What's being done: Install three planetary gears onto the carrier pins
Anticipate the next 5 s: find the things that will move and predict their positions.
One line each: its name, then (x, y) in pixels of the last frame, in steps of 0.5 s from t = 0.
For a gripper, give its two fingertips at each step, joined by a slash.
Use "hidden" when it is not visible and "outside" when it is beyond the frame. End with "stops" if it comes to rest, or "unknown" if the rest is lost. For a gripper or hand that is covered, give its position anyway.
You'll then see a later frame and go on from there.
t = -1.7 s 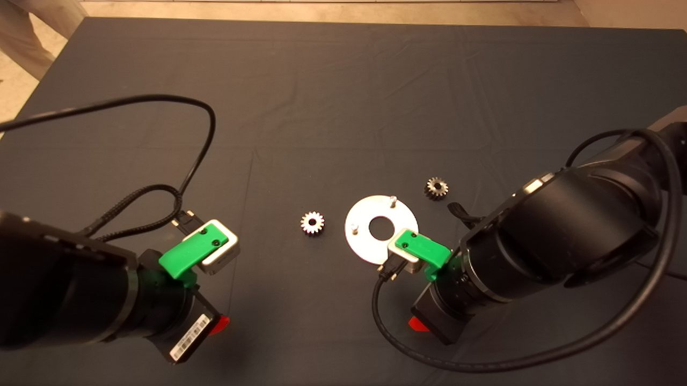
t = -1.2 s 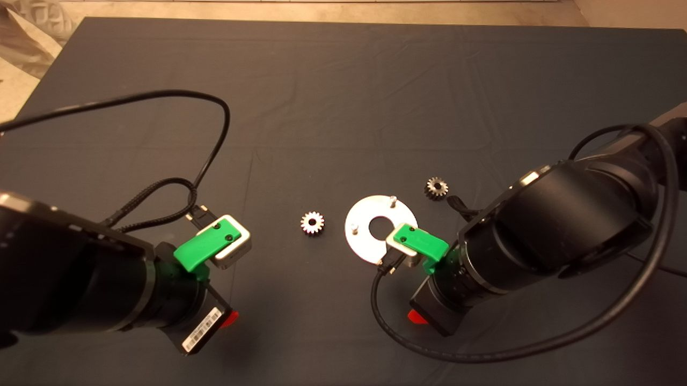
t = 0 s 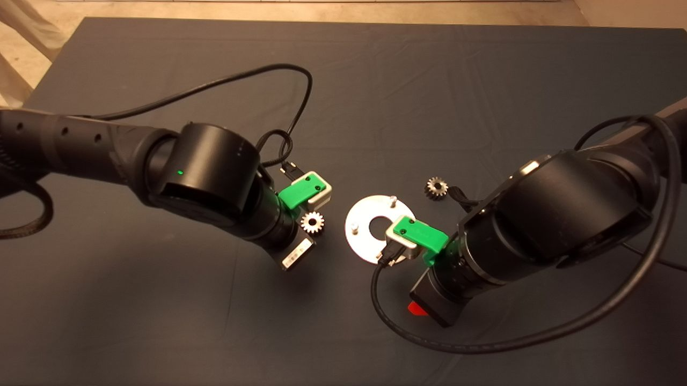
robot's left gripper: (282, 233)/(303, 253) (296, 224)/(315, 244) (312, 230)/(329, 250) (311, 224)/(327, 244) (309, 220)/(324, 241) (303, 212)/(320, 235) (300, 209)/(319, 235) (295, 214)/(314, 238) (297, 220)/(315, 245) (296, 217)/(315, 243) (296, 214)/(315, 239)

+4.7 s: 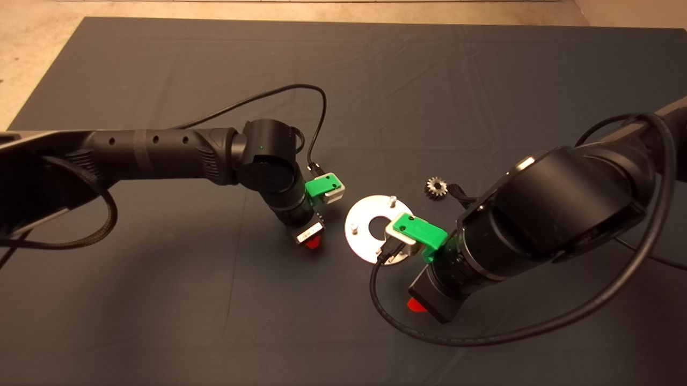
robot's left gripper: (296, 216)/(315, 242) (296, 213)/(316, 238) (297, 203)/(316, 229) (300, 206)/(320, 231) (304, 206)/(325, 230) (308, 210)/(330, 234) (310, 211)/(332, 235) (316, 211)/(338, 234) (308, 209)/(331, 232) (311, 214)/(334, 236) (313, 220)/(335, 243)

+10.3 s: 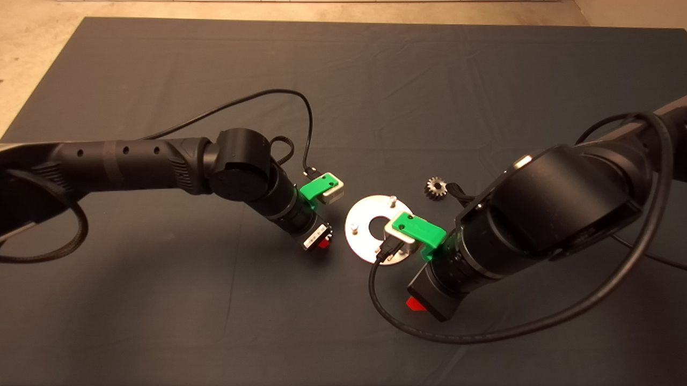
small steel gear: (320, 231) (319, 230) (311, 227) (321, 219) (334, 214) (351, 215) (359, 218) (358, 220) (357, 222) stops
robot's left gripper: (314, 232)/(323, 241) (314, 233)/(321, 240) (305, 229)/(311, 235) (311, 214)/(318, 220) (323, 208)/(330, 214) (342, 212)/(349, 219) (351, 217)/(358, 223) (352, 220)/(359, 226) (351, 225)/(358, 231) (350, 224)/(356, 230) (353, 230)/(360, 236)

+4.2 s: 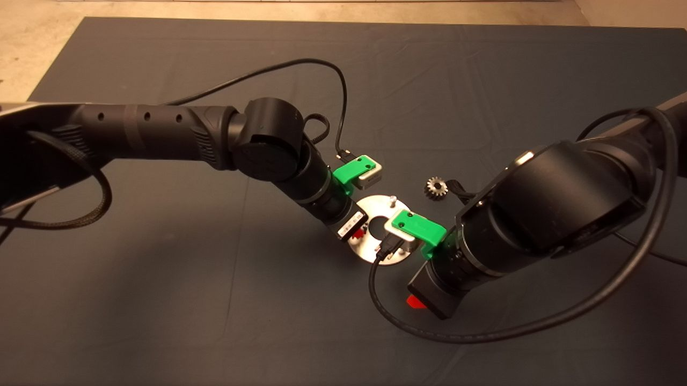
robot's right gripper: (413, 303)/(430, 279) (413, 303)/(431, 279) (413, 303)/(430, 279) (412, 305)/(429, 280) (411, 306)/(428, 281) (409, 308)/(426, 283) (408, 309)/(425, 283) (407, 309)/(424, 284) (407, 309)/(424, 284) (407, 309)/(424, 284) (397, 311)/(413, 283)

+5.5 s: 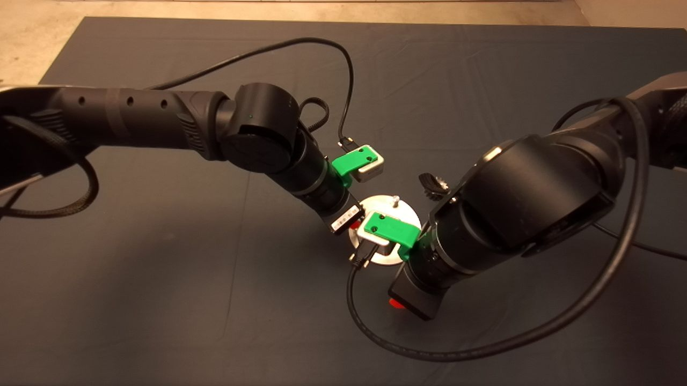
small steel gear: (357, 228) hidden hidden hidden (370, 219) (368, 219) (366, 219) (361, 220) stops
robot's left gripper: (347, 213)/(353, 219) (350, 204)/(355, 211) (355, 210)/(361, 217) (370, 227)/(376, 235) (368, 225)/(373, 232) (366, 223)/(372, 230) (361, 217)/(366, 224) (357, 219)/(363, 226) (350, 218)/(355, 225) stops
robot's right gripper: (395, 302)/(409, 273) (395, 301)/(409, 272) (395, 301)/(409, 272) (397, 300)/(409, 270) (412, 309)/(423, 278) (466, 347)/(472, 310) (488, 352)/(493, 315) (501, 348)/(508, 313) stops

